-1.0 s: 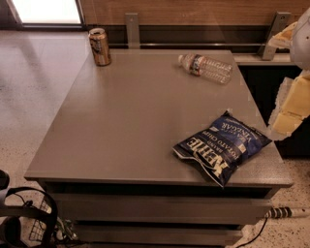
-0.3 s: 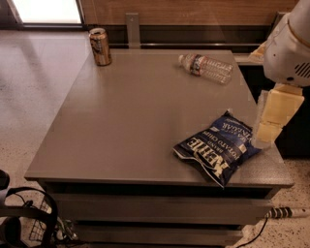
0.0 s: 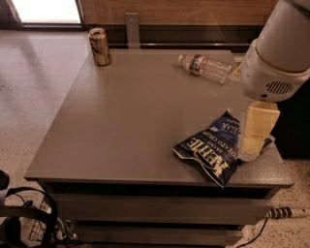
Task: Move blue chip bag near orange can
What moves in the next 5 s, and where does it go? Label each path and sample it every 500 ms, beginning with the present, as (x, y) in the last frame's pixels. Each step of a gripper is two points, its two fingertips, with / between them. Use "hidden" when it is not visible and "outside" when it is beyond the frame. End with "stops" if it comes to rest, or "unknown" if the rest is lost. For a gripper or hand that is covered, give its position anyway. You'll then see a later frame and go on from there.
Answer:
blue Kettle chip bag: (222, 148) (222, 148) (222, 149) (222, 147) (221, 145) (220, 141) (216, 116) (210, 80) (202, 36) (197, 35) (187, 35)
robot gripper with yellow fingers: (247, 158)/(231, 77) (228, 176)/(213, 105) (213, 183)/(203, 124) (211, 175)/(204, 130) (208, 167)/(204, 137) (206, 158)/(205, 137) (205, 133)/(205, 112) (201, 96)/(202, 76) (192, 51)/(194, 29) (187, 51)/(189, 29) (179, 50)/(181, 30)

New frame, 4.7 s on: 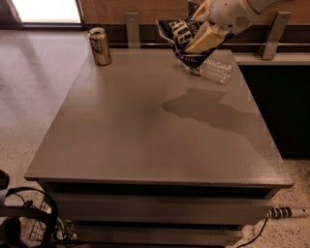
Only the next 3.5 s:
blue Kettle chip bag: (195, 35) (183, 35) (170, 35) (157, 36) (145, 41) (143, 42) (143, 45) (143, 47)
robot gripper with yellow fingers: (186, 51)/(187, 29) (176, 50)/(177, 30) (166, 48)/(167, 31) (155, 49)/(155, 33) (143, 53)/(143, 37) (141, 54)/(141, 38) (140, 56)/(138, 37) (139, 57)/(135, 35)

